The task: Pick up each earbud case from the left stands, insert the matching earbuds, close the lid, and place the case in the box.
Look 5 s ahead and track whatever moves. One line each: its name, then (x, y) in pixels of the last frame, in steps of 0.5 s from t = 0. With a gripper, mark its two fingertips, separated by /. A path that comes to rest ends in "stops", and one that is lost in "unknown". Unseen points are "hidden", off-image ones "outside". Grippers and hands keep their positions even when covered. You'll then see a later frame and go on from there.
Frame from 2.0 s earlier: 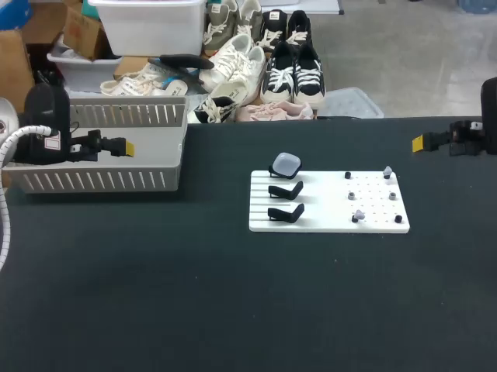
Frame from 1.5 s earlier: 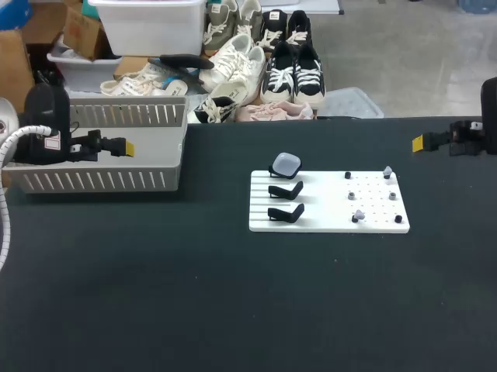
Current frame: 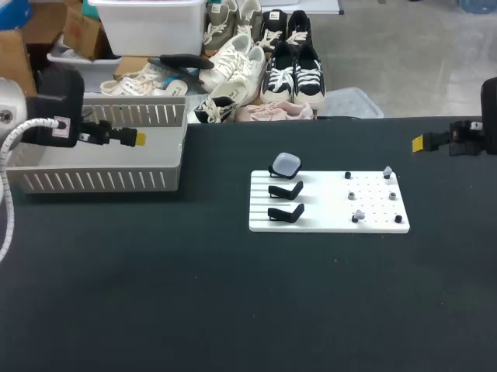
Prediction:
robot's left gripper: (108, 135)/(141, 140) (155, 94)/(178, 117) (206, 92)/(213, 127) (229, 116)/(231, 148) (242, 130)/(243, 159) (256, 139)/(257, 166) (262, 143)/(262, 169) (270, 148)/(269, 174) (275, 151)/(275, 174) (281, 155)/(280, 174) (284, 156)/(284, 170)

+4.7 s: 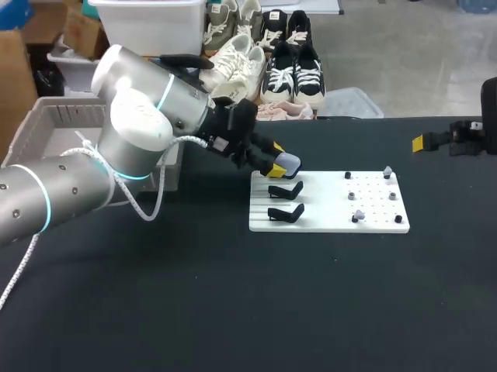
lavender earbud case: (287, 164) (287, 164) (287, 164) (284, 153) (281, 135) (283, 131) (284, 135) (287, 142) (291, 149) (295, 153) (299, 152)
robot's left gripper: (283, 156)/(283, 173) (284, 156)/(284, 171) (284, 158)/(284, 171) (284, 155)/(284, 162) (278, 133)/(277, 141) (280, 130)/(280, 138) (281, 138)/(281, 146) (279, 138)/(280, 147) (279, 144)/(281, 153) (294, 154)/(295, 164) (296, 150)/(296, 160)
robot's right gripper: (415, 147)/(450, 150) (415, 147)/(450, 150) (415, 147)/(450, 150) (415, 147)/(450, 150) (415, 147)/(450, 150) (415, 147)/(450, 150) (415, 147)/(450, 150) (415, 147)/(450, 150) (415, 147)/(450, 150) (415, 147)/(450, 150) (403, 155)/(437, 153)

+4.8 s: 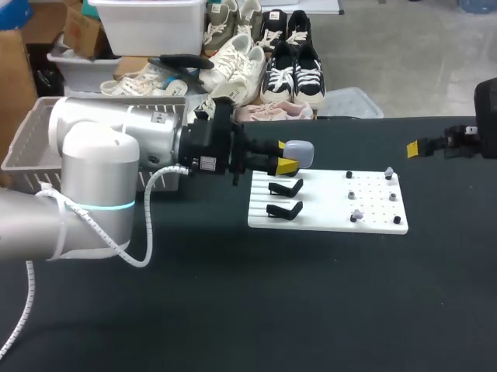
robot's right gripper: (410, 152)/(444, 152) (393, 159)/(426, 155) (377, 163)/(411, 155) (357, 167)/(390, 156) (323, 162)/(357, 150) (304, 156)/(339, 144) (302, 153)/(338, 141) (302, 149)/(338, 137) (299, 132)/(335, 118) (350, 133)/(389, 114) (383, 159)/(424, 134)

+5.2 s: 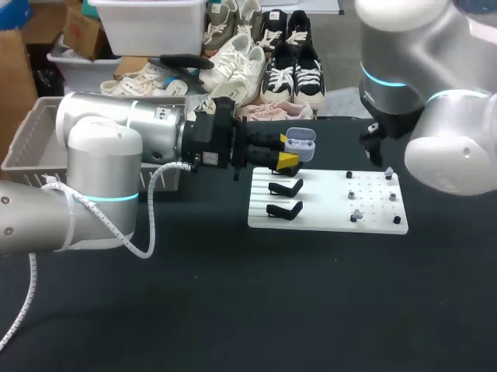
robot's right gripper: (382, 162)/(423, 137) (376, 172)/(415, 151) (377, 172)/(403, 160) (380, 172)/(398, 165) (383, 175)/(399, 168) (384, 174)/(399, 168) (386, 174)/(396, 170) (386, 175)/(396, 171) (388, 174)/(395, 171) (390, 167)/(397, 164) (379, 144)/(386, 141)

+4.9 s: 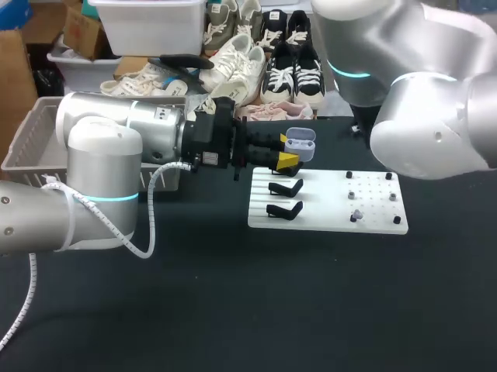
lavender earbud: hidden (353, 136) (329, 147) (329, 147) hidden (329, 144) (323, 134) (318, 128) (309, 131) (307, 133) (305, 137)
robot's right gripper: (381, 149)/(389, 146) (351, 138)/(359, 135) (326, 151)/(335, 148) (328, 146)/(336, 143) (329, 151)/(338, 151) (330, 146)/(339, 147) (328, 133)/(336, 135) (317, 128)/(325, 131) (310, 130)/(317, 133) (308, 133)/(315, 136) (306, 135)/(313, 138)

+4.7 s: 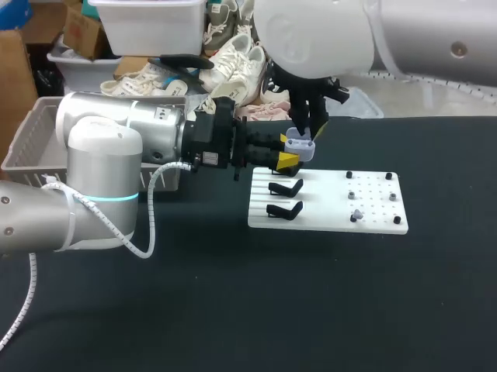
robot's right gripper: (308, 134)/(315, 137) (305, 138)/(312, 141) (305, 139)/(312, 142) (304, 141)/(311, 144) (299, 137)/(311, 143) (320, 122)/(341, 132) (345, 141)/(374, 150) (353, 167)/(398, 183) (361, 187)/(393, 199) (356, 199)/(384, 208) (350, 206)/(373, 214)

